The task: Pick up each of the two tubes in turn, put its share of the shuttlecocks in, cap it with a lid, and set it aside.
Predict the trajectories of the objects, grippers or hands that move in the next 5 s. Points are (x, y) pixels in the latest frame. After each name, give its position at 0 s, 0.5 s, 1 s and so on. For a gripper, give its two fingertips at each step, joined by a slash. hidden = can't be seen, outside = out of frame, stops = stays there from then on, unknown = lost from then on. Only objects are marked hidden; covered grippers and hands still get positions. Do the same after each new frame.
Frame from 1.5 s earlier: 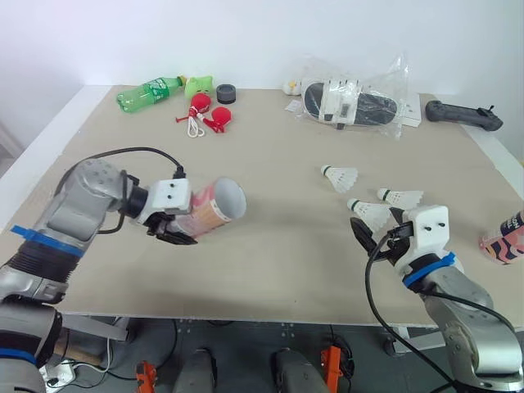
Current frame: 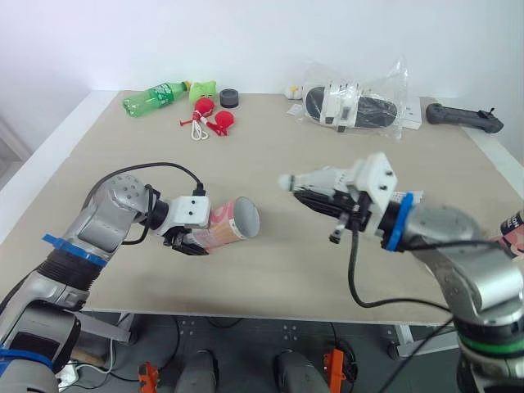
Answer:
white shuttlecock: (309, 182) (265, 208) (252, 215) (246, 217) (240, 218) (240, 219) (241, 219) hidden hidden hidden hidden
white shuttlecock: (341, 178) (341, 178) (341, 178) (341, 178) (341, 178) (324, 170) (303, 168) (263, 206) (247, 216) stops
white round plastic lid: hidden hidden hidden hidden (445, 266) (447, 267) (447, 267) hidden hidden (454, 271) (455, 272)
right gripper: (293, 193)/(298, 187) (252, 223)/(256, 215) (264, 217)/(273, 207) (291, 202)/(306, 191) (317, 187)/(339, 175) (308, 176)/(323, 167) (289, 177)/(295, 172) (252, 220)/(256, 212) (259, 215)/(271, 179) (356, 206)/(389, 188) (384, 208)/(420, 198)

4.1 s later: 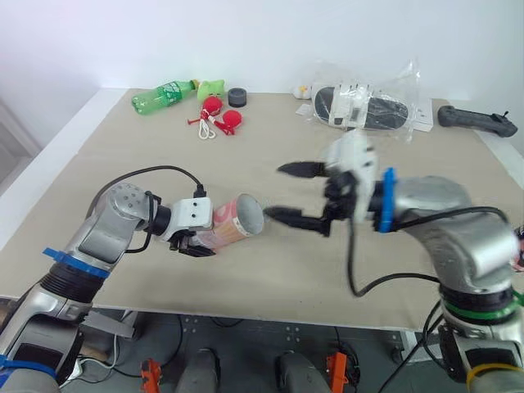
white shuttlecock: hidden (410, 204) (412, 204) (396, 201) (369, 196) (291, 175) (257, 210) (251, 216) stops
right gripper: (263, 211)/(277, 169) (380, 205)/(417, 192) (385, 209)/(421, 199) (374, 206)/(400, 198) (351, 198)/(363, 192) (273, 189)/(279, 183) (245, 224)/(249, 217) (255, 233)/(255, 181) (252, 228)/(253, 192) (250, 224)/(250, 203) (248, 219)/(247, 214)

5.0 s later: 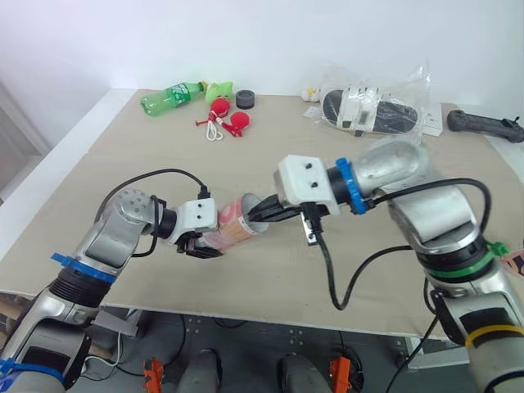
pink patterned shuttlecock tube: (232, 222) (255, 219) (274, 216) (281, 217) (277, 219) (274, 218) (273, 217) (277, 217) stops
white shuttlecock: (248, 215) (266, 210) (281, 203) (286, 204) (280, 205) (275, 205) (275, 204) (278, 204) (281, 205) (280, 205) hidden
white round plastic lid: hidden (479, 290) (471, 283) (468, 279) (465, 277) (438, 260) (397, 233) (335, 200) (293, 186) (287, 191) (283, 195)
left gripper: (224, 255)/(215, 223) (249, 253)/(233, 224) (278, 250)/(255, 224) (291, 250)/(265, 226) (292, 248)/(263, 227) (291, 246)/(261, 226) (290, 245)/(260, 226) (294, 245)/(263, 225) stops
right gripper: (248, 219)/(247, 214) (363, 230)/(356, 205) (434, 255)/(426, 220) (466, 272)/(458, 234) (463, 281)/(455, 244) (433, 262)/(428, 234) (392, 224)/(390, 210) (330, 183)/(329, 177) (286, 171)/(284, 164) (278, 179)/(277, 172) (274, 184)/(272, 177)

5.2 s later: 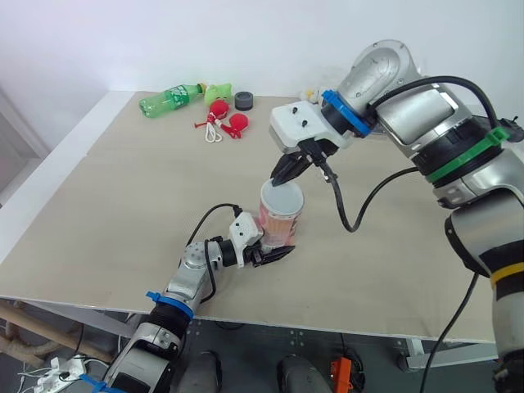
pink patterned shuttlecock tube: (279, 218) (288, 217) stops
white round plastic lid: (282, 196) (292, 196) (294, 194) (294, 190) (298, 195) (298, 198) (297, 199) stops
left gripper: (296, 246)/(265, 225) (302, 246)/(273, 225) stops
right gripper: (273, 185)/(270, 178) (282, 184)/(279, 177) (283, 181)/(280, 174) (283, 176)/(280, 170) (288, 181)/(285, 174) (289, 186)/(286, 179) (287, 188)/(285, 181) (286, 189)/(283, 182) (289, 194)/(276, 176) (292, 202)/(269, 171) (285, 202)/(272, 183)

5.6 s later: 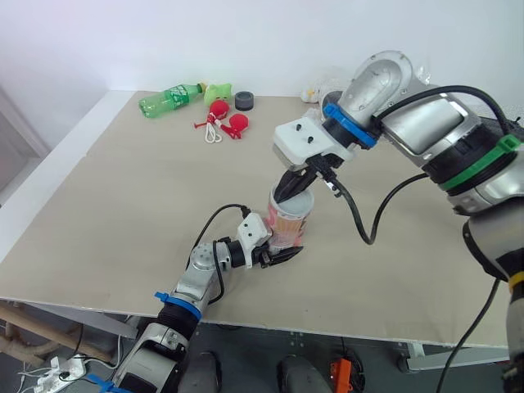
pink patterned shuttlecock tube: (289, 218) (290, 219) (289, 220) (284, 224) (277, 225) (270, 219) (300, 206) (388, 188) (457, 188) (481, 207) (479, 210)
white round plastic lid: (292, 200) (293, 201) (293, 202) (287, 202) (279, 203) (271, 197) (305, 184) (402, 166) (476, 166) (506, 184) (511, 186)
left gripper: (304, 246)/(274, 226) (305, 248)/(275, 227) (305, 251)/(275, 229) (297, 257)/(272, 231) (266, 268)/(248, 238) (242, 270)/(228, 237) (244, 255)/(228, 223) (263, 230)/(246, 200) (284, 217)/(266, 187) (297, 224)/(280, 191) (293, 228)/(276, 195)
right gripper: (278, 202)/(274, 197) (297, 190)/(293, 171) (311, 189)/(310, 159) (302, 236)/(320, 207) (278, 252)/(300, 225) (253, 249)/(277, 227) (271, 232)/(298, 217) (349, 207)/(380, 202) (412, 203)/(446, 202) (436, 219)/(472, 217) (428, 224)/(468, 225)

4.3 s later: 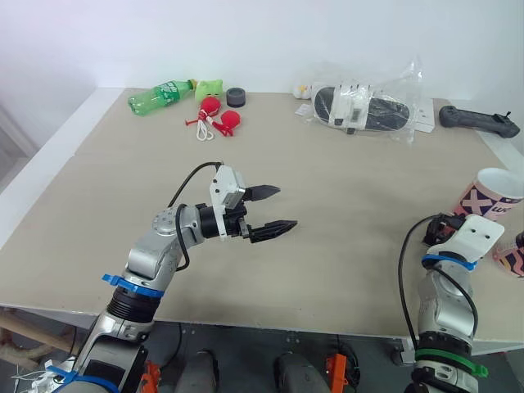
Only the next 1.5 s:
white round plastic lid: (502, 183) (513, 187) (508, 185) (507, 191)
left gripper: (298, 222)/(281, 190) (296, 226)/(279, 192) (288, 232)/(272, 200) (237, 234)/(217, 210)
right gripper: (436, 219)/(471, 215) (435, 219)/(474, 219) (418, 232)/(458, 233) (336, 242)/(367, 224)

